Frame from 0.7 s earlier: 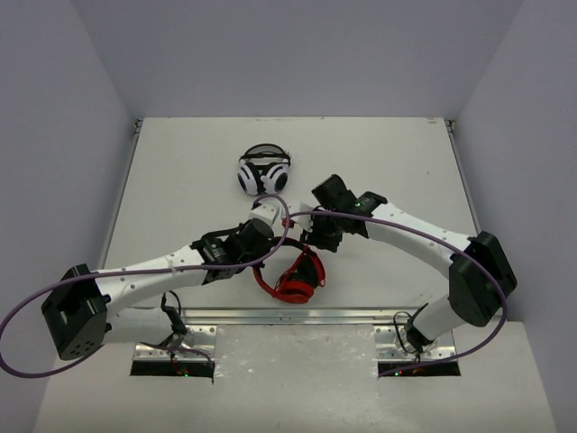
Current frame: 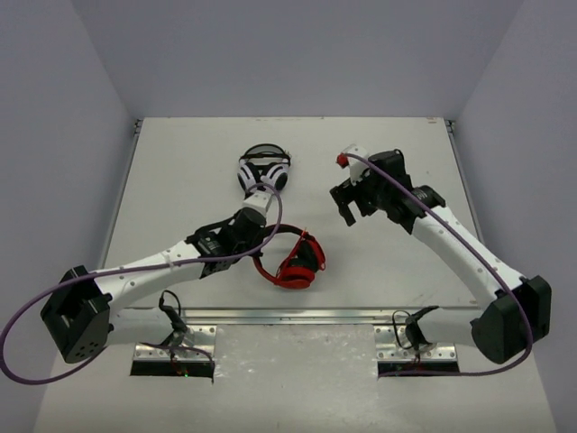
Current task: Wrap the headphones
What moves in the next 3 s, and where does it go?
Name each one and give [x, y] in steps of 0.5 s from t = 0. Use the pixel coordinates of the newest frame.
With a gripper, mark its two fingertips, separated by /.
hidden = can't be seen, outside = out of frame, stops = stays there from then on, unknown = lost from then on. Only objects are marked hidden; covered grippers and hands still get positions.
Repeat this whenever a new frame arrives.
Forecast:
red headphones: [290, 257] [309, 252] [334, 253] [335, 259] stops
robot's left gripper: [258, 240]/[258, 240] [287, 224]/[287, 225] [328, 224]/[329, 224] [332, 233]/[332, 235] [321, 210]/[337, 230] [231, 175]/[265, 168] [154, 225]/[189, 209]
robot's right gripper: [341, 211]/[366, 191] [348, 221]/[377, 206] [354, 240]/[380, 222] [352, 251]/[377, 233] [354, 252]/[379, 233] [387, 242]/[422, 234] [395, 249]/[430, 244]

